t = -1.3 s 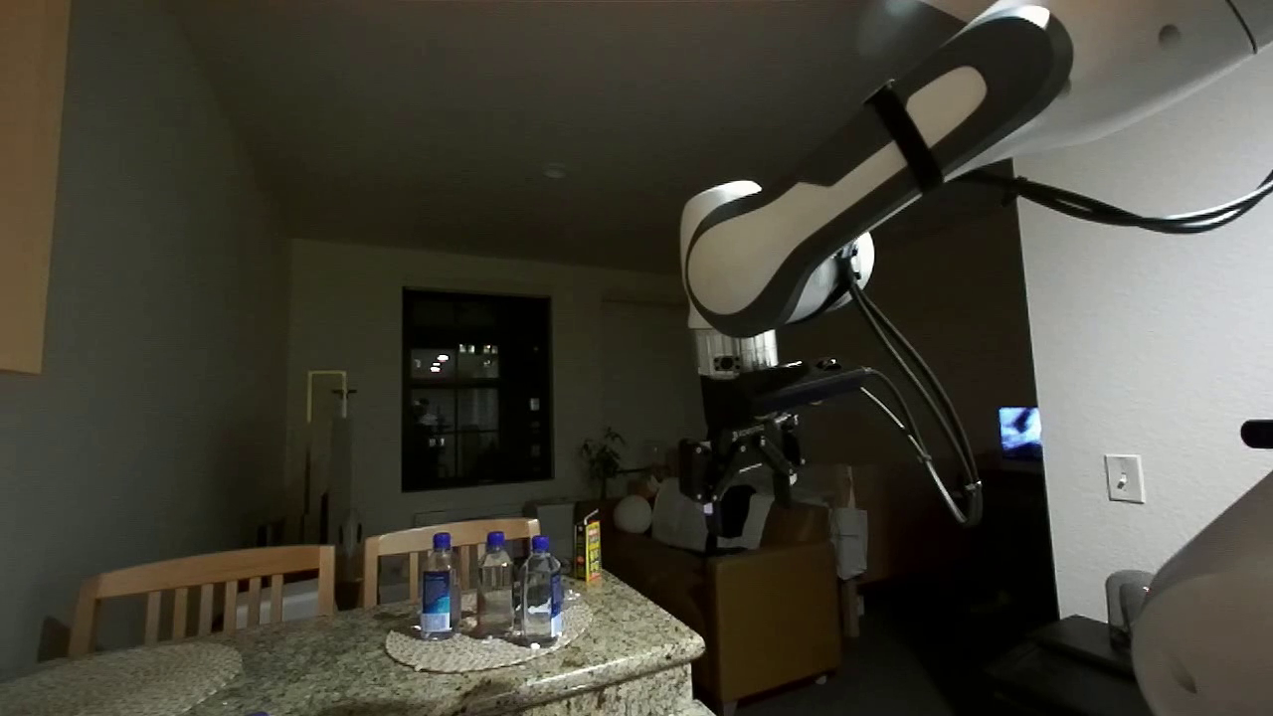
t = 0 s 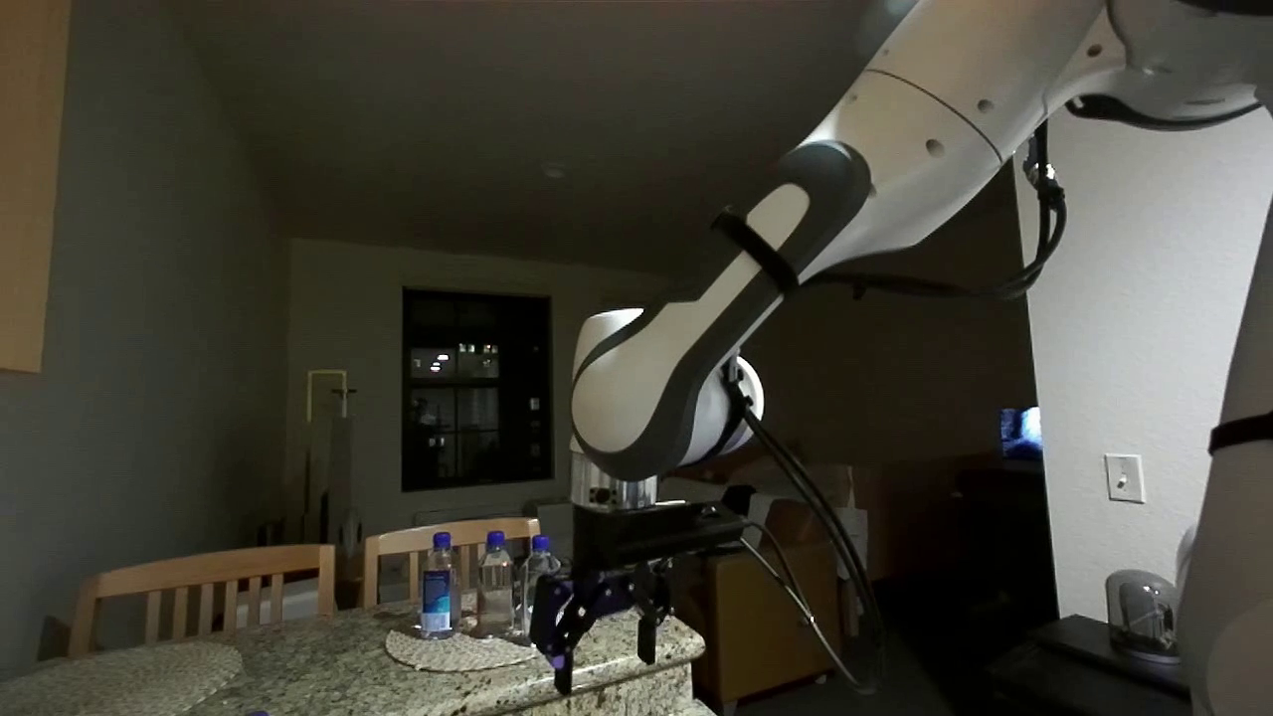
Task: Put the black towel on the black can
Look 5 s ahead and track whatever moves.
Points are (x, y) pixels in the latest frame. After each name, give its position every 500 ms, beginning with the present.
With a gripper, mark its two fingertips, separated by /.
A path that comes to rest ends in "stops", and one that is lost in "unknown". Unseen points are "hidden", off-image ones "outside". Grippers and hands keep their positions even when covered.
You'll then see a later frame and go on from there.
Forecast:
gripper: (644, 660)/(568, 688) (638, 661)/(562, 689) (557, 692)/outside outside outside outside outside outside outside outside outside

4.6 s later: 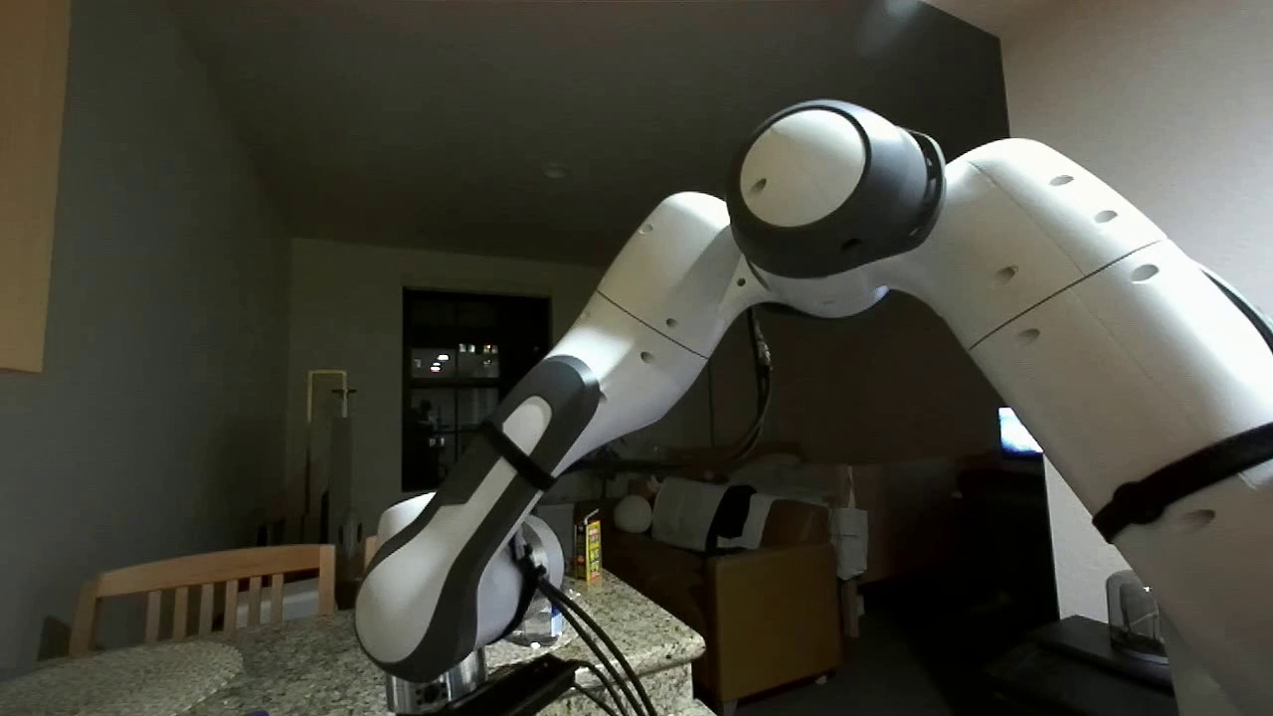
dark grey towel: hidden hidden hidden hidden hidden hidden hidden (504, 690) (576, 656) (639, 654) (653, 676)
gripper: outside outside outside outside outside outside outside (488, 672)/(479, 676) (554, 581)/(547, 584) (617, 588)/(610, 591) (636, 642)/(629, 645)

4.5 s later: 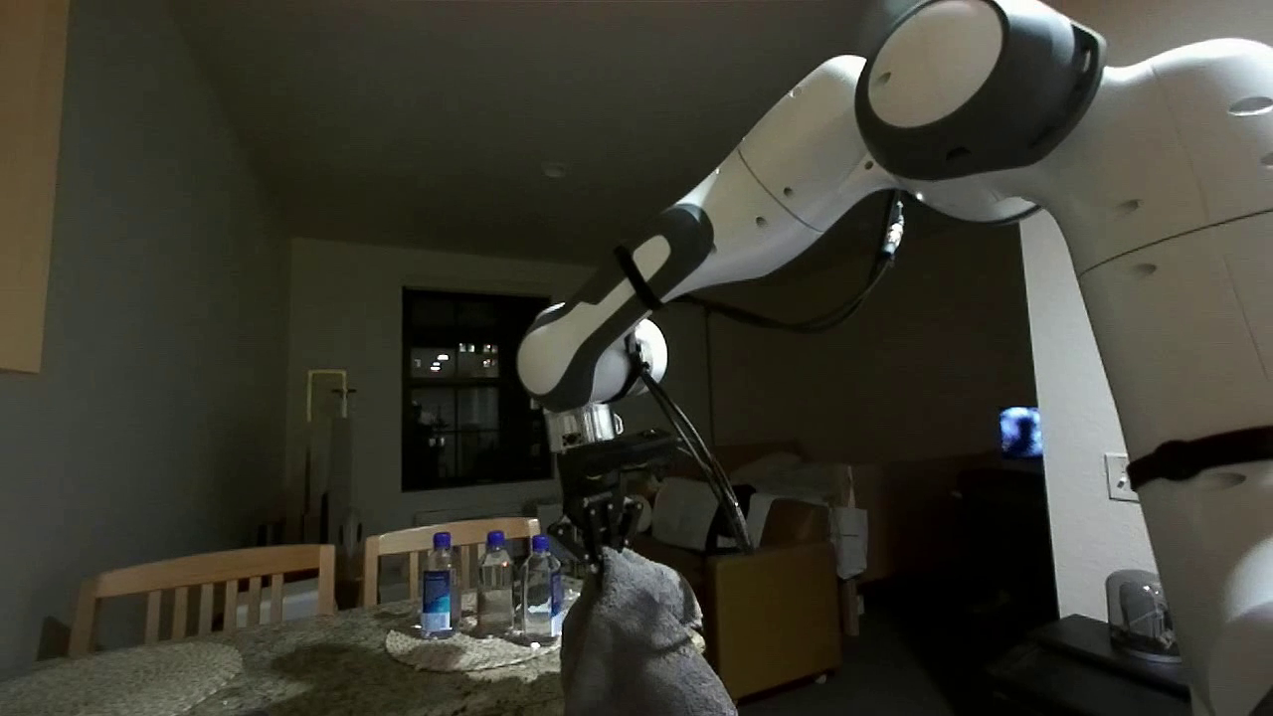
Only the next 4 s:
dark grey towel: (639, 652) (652, 675) (654, 689) (649, 700) stops
gripper: (613, 585)/(606, 588) (636, 638)/(629, 641) (643, 662)/(635, 665) (631, 655)/(622, 658) (648, 646)/(609, 656) (654, 633)/(594, 649) (644, 610)/(584, 625) (629, 579)/(567, 595) (617, 553)/(556, 570)

